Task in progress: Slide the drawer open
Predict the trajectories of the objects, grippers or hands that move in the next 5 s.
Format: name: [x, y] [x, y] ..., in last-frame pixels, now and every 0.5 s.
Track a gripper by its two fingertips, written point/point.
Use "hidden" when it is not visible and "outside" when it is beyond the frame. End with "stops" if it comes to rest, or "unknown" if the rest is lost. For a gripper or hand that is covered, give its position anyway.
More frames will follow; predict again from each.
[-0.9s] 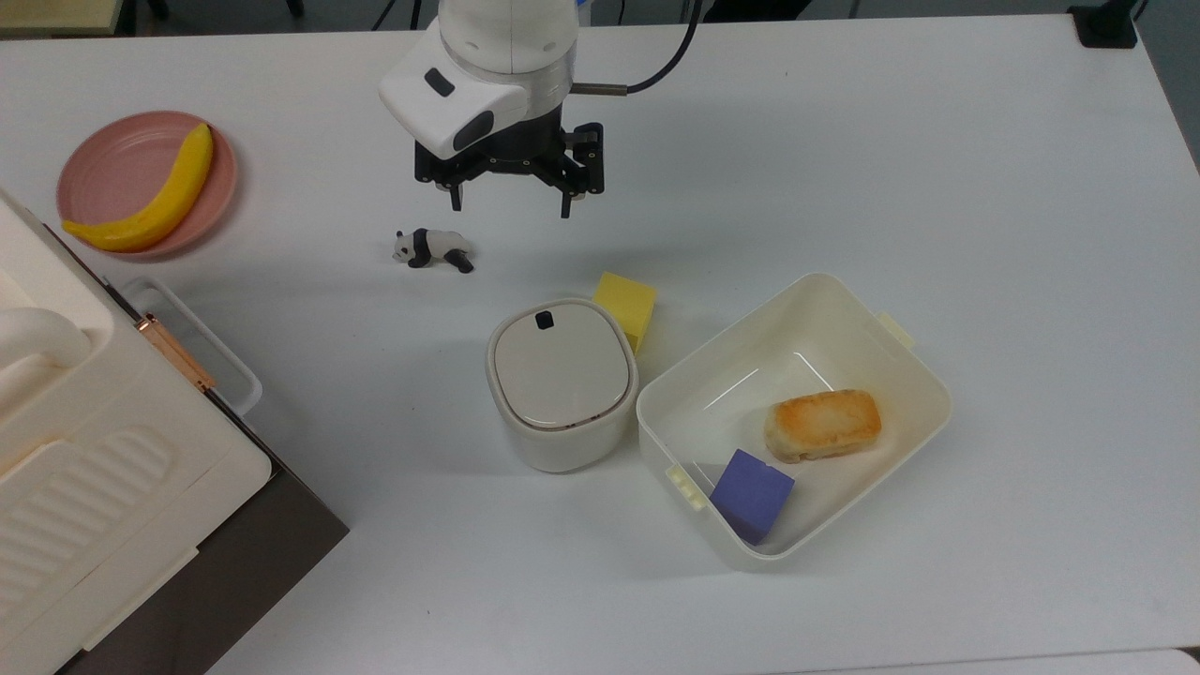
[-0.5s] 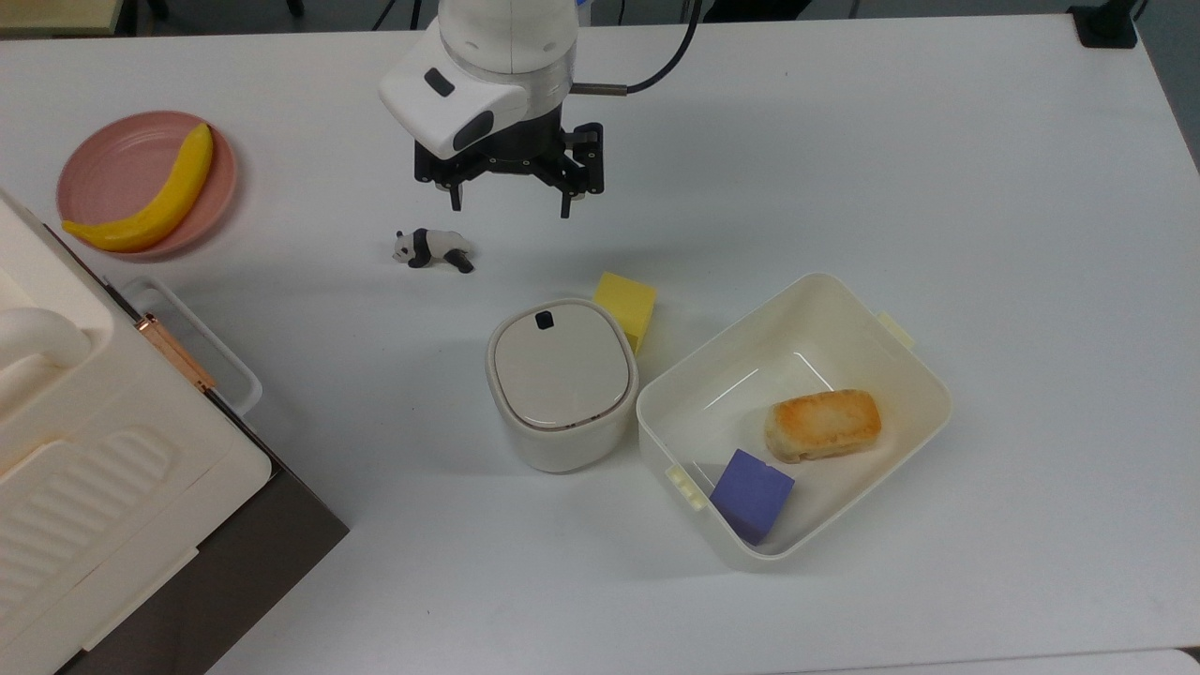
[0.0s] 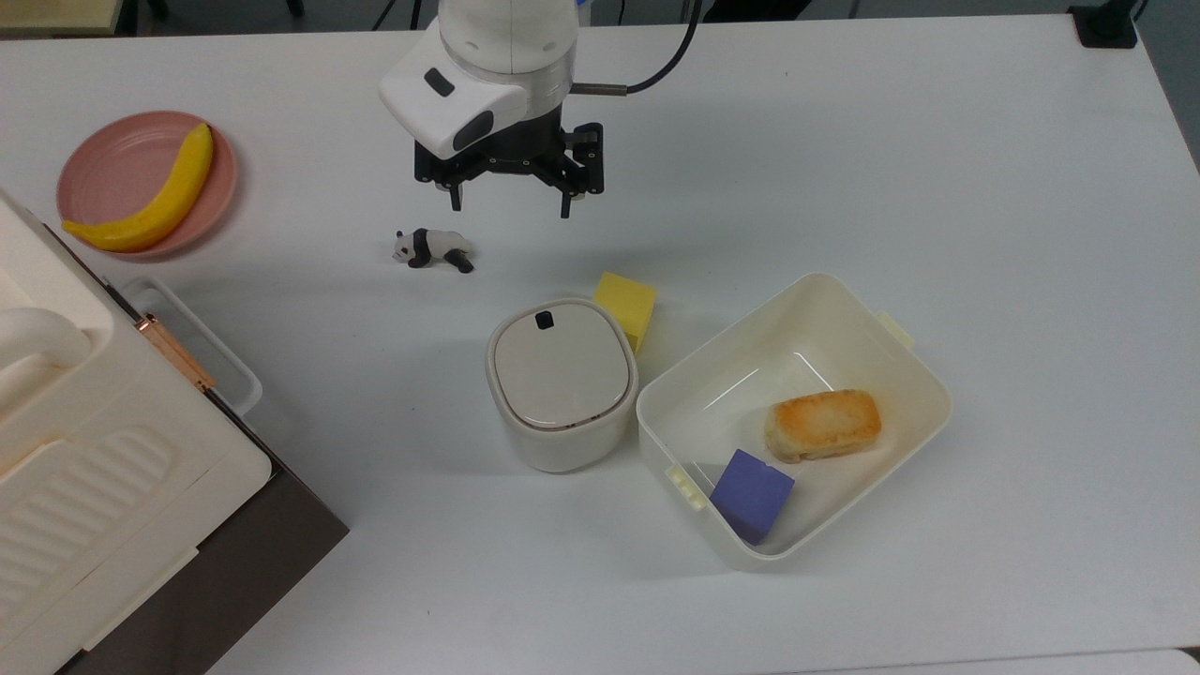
wooden drawer with white handle: [116, 407] [116, 407] [116, 407] [116, 407] [116, 407] [116, 407] [116, 407] [116, 407] [116, 407] [116, 407] [160, 374]
gripper: [461, 203]/[560, 211] [461, 203]/[560, 211] [436, 202]/[535, 212] [453, 206]/[551, 214] [476, 219]/[564, 223] [459, 228]/[493, 225] [254, 246]/[292, 234] [155, 292]/[197, 278] [184, 321]/[222, 305] [193, 349]/[230, 334] [244, 338]/[279, 322]

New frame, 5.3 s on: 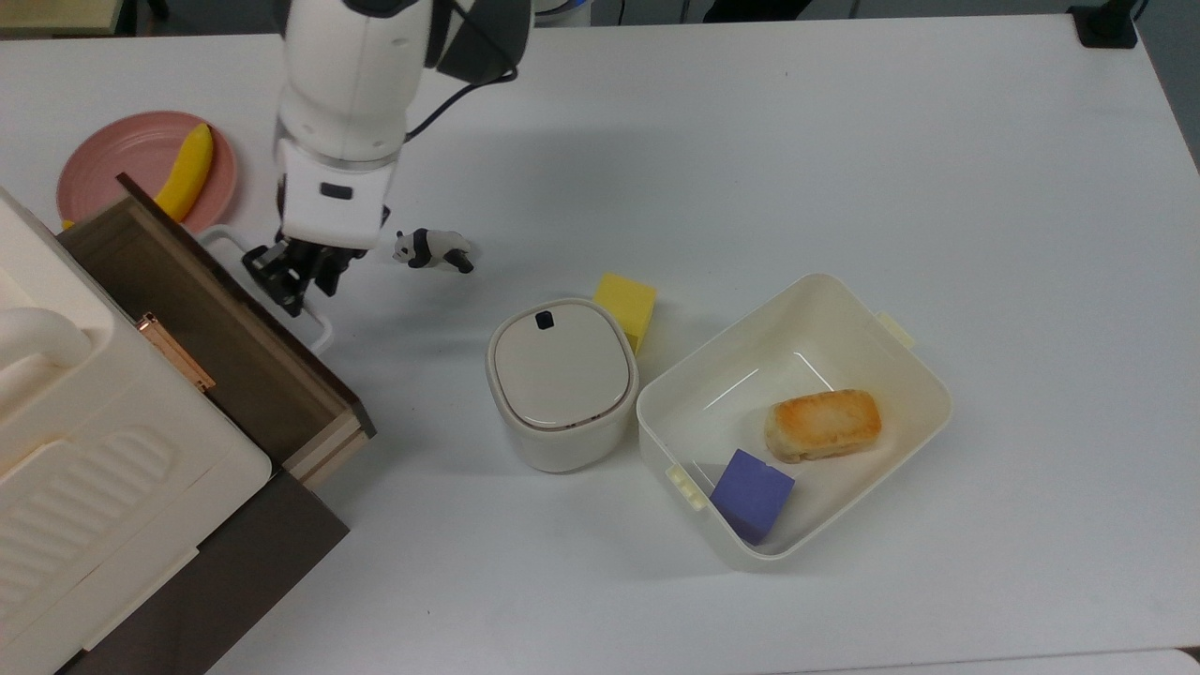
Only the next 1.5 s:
wooden drawer with white handle: [191, 351] [219, 330] stops
gripper: [292, 312]/[324, 294] [345, 288]/[379, 271] [480, 225]/[546, 214] [514, 176]/[612, 180]

